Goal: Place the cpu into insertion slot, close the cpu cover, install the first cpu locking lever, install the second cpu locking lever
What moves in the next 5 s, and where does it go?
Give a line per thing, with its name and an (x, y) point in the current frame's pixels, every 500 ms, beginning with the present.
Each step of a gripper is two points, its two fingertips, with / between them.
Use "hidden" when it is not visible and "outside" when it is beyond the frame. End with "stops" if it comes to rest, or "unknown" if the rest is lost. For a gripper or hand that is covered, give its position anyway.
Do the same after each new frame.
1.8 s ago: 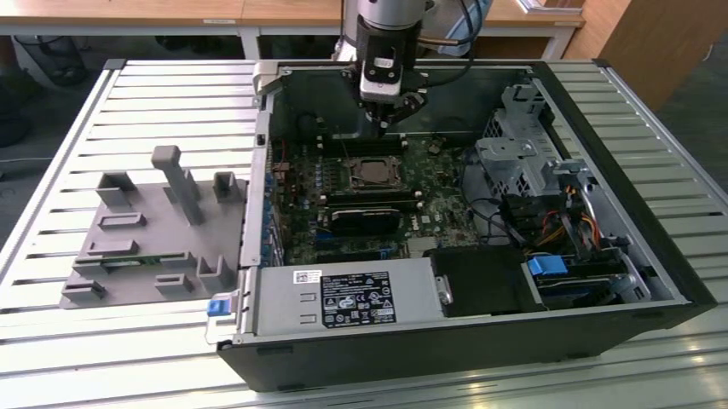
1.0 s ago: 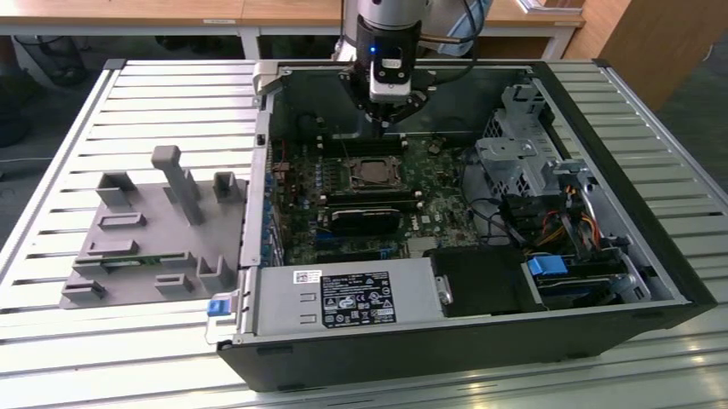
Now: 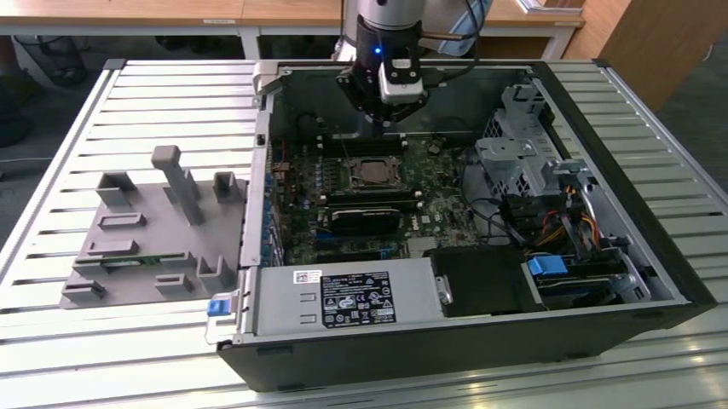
gripper: (379, 138)/(379, 138) (379, 138)/(379, 138) (379, 138)/(379, 138) (379, 138)/(378, 138) (379, 138)/(378, 138) (379, 138)/(378, 138) (379, 138)/(378, 138) (371, 138)/(371, 138) (366, 139)/(366, 139) (360, 142)/(360, 142) (350, 142)/(350, 142)

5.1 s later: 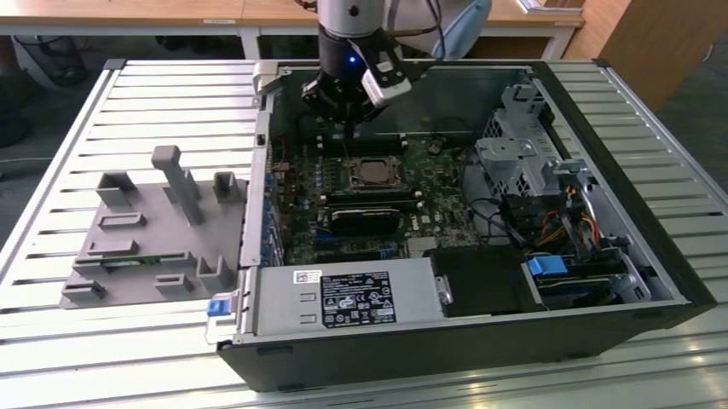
metal cpu locking lever: (345, 145) (345, 145) (345, 145) (345, 145) (345, 145) (345, 145) (345, 145) (346, 145) (348, 145) (354, 145) (362, 146)
gripper: (349, 142)/(349, 142) (343, 143)/(343, 144) (338, 145)/(338, 145) (334, 145)/(334, 145) (332, 142)/(332, 142) (332, 140)/(332, 140) (333, 140)/(332, 140) (336, 139)/(335, 139) (341, 139)/(341, 139) (347, 139)/(347, 139) (355, 139)/(354, 139)

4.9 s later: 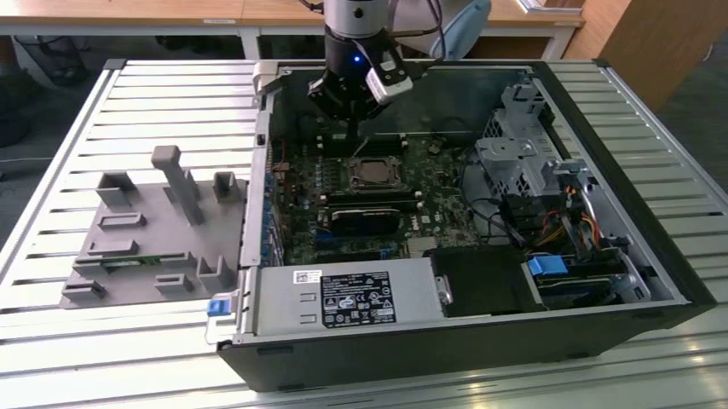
gripper: (353, 139)/(353, 139) (359, 139)/(359, 139) (359, 137)/(359, 137) (359, 136)/(359, 136) (360, 139)/(360, 139) (364, 141)/(364, 141) (369, 142)/(369, 142) stops

